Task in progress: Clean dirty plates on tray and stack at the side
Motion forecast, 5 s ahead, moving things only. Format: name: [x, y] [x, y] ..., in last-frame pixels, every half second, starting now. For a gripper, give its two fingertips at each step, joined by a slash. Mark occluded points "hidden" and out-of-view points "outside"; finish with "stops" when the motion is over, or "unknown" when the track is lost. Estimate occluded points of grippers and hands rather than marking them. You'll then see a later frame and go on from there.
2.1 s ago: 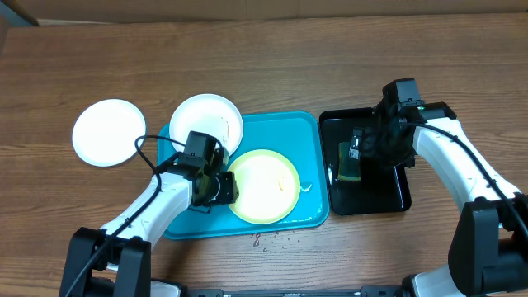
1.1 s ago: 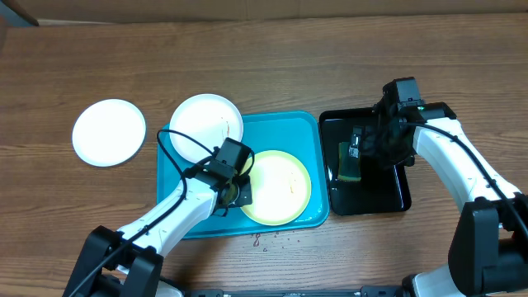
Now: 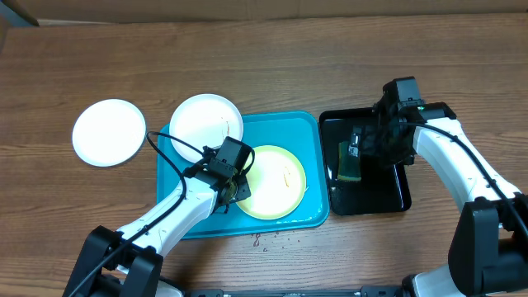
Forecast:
green and yellow sponge: [350, 162] [350, 162] [356, 165] [365, 169] [365, 168] [363, 171] [362, 172] [361, 173] [363, 174] [367, 176] [368, 173]
robot's right gripper: [350, 148]/[387, 155] [346, 156]/[380, 162] [356, 176]/[357, 176] [348, 153]/[387, 155] [346, 154]/[380, 156] [357, 162]/[365, 163] [360, 171]/[368, 171] [357, 177]/[372, 179] [348, 166]/[381, 170] [359, 174]/[371, 175] [368, 163]/[368, 163]

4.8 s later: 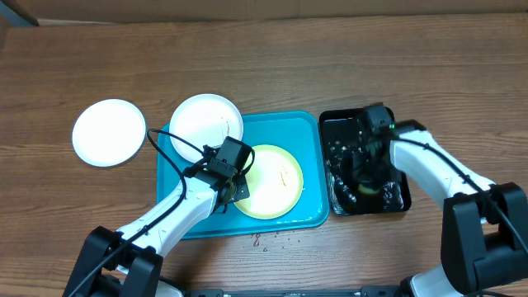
green and yellow sponge: [369, 178] [367, 166] [361, 166] [319, 164] [284, 172] [286, 174] [287, 174] [285, 172] [280, 172] [273, 178] [279, 160]
robot's right gripper: [369, 177]/[370, 177] [368, 163]/[369, 163] [360, 165]/[360, 165] [307, 164]/[307, 164] [290, 177]/[296, 174] [290, 174]/[297, 171] [293, 175]/[296, 174] [292, 174]/[292, 174] [283, 174]/[283, 174] [276, 180]/[276, 180] [270, 153]/[270, 153]

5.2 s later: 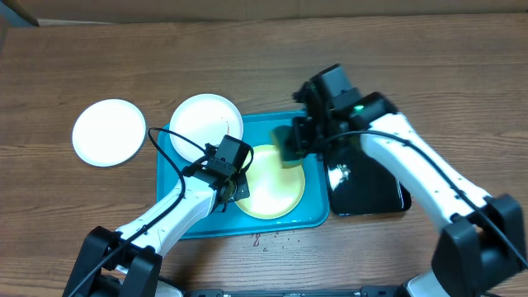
yellow plate: [268, 181] [269, 181] [269, 181] [269, 181] [270, 182] [275, 170] [285, 156] [299, 149] [316, 141] [347, 131] [360, 125]
green and yellow sponge: [286, 146] [323, 154] [360, 163] [360, 160] [361, 159] [361, 159] [361, 159] [361, 159] [361, 159] [361, 159] hidden
robot's left gripper: [231, 188]/[231, 188] [232, 187]/[232, 187] [226, 189]/[237, 186] [227, 189]/[236, 187] [228, 190]/[236, 189] [237, 172]/[237, 172] [242, 159]/[243, 159] [261, 141]/[261, 141] [273, 137]/[273, 137] [312, 118]/[312, 118] [357, 112]/[357, 112]
robot's right gripper: [290, 145]/[290, 145] [361, 146]/[363, 146] [350, 162]/[382, 167] [361, 139]/[401, 147] [369, 134]/[408, 146] [369, 135]/[408, 146] [369, 134]/[408, 146] [369, 134]/[408, 146] [390, 111]/[425, 130] [423, 113]/[451, 140] [423, 112]/[450, 140]

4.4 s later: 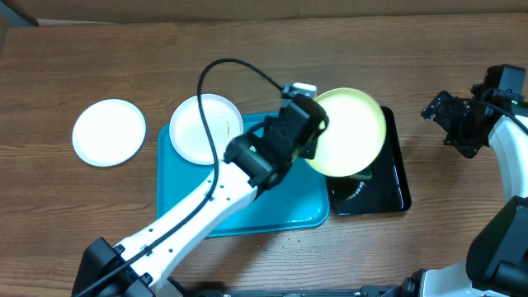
yellow plate: [344, 132] [357, 126] [370, 120] [373, 128] [355, 131] [264, 121] [138, 115] [108, 128] [94, 132] [93, 127] [109, 131]
robot's left gripper: [302, 122]/[302, 122] [353, 109]/[353, 109] [355, 109]/[355, 109] [364, 123]/[364, 123] [323, 131]/[323, 131] [222, 97]/[222, 97] [102, 138]/[102, 138] [72, 166]/[72, 166] [68, 158]/[68, 158] [64, 154]/[65, 151] [88, 148]/[101, 127]

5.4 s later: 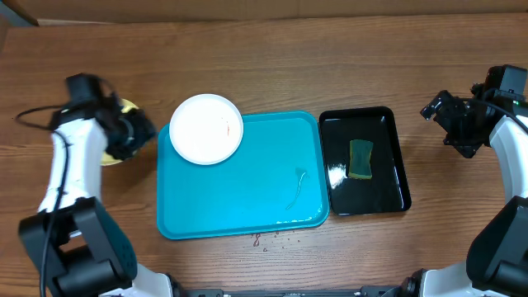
stained white plate: [206, 129] [206, 129] [206, 129] [206, 129] [225, 144] [265, 171] [267, 169] [268, 168] [261, 169] [262, 163] [264, 158]
robot's left gripper: [143, 144]/[161, 130] [161, 141]/[183, 133] [164, 146]/[182, 140] [170, 140]/[179, 137] [191, 154]/[191, 154] [227, 180]/[235, 177] [227, 163]/[234, 162] [227, 177]/[228, 176] [224, 177]/[224, 177] [225, 171]/[226, 171] [228, 166]/[229, 166]
robot's right gripper: [423, 112]/[450, 140] [423, 112]/[450, 140] [423, 112]/[451, 140] [423, 112]/[450, 140] [423, 112]/[450, 140] [423, 112]/[450, 140] [423, 112]/[451, 140] [423, 112]/[451, 140] [423, 112]/[450, 140] [418, 115]/[445, 143] [343, 159]/[375, 165]

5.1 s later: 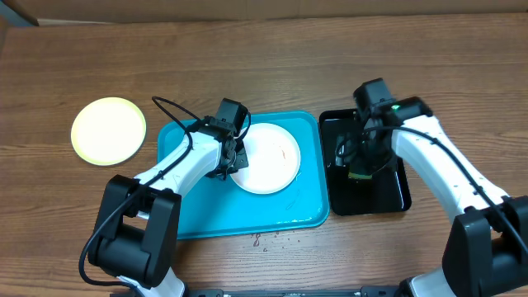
green and yellow sponge: [361, 159] [361, 161] [361, 164] [361, 166] [360, 168] [359, 167] [361, 162] [363, 166] [362, 168] [362, 168] [351, 165]
robot's left gripper: [228, 166]/[229, 166] [228, 166]/[229, 166] [228, 166]/[229, 166] [224, 169]/[233, 167] [224, 169]/[233, 167] [223, 169]/[234, 166] [222, 170]/[235, 166] [219, 170]/[237, 166] [222, 170]/[236, 166] [228, 168]/[230, 168] [229, 168]/[229, 167]
robot's right gripper: [342, 161]/[374, 165] [349, 173]/[373, 177] [351, 171]/[380, 174] [347, 155]/[374, 158] [350, 163]/[378, 166] [362, 170]/[363, 170] [364, 156]/[364, 156] [365, 160]/[365, 160] [364, 164]/[364, 164] stops

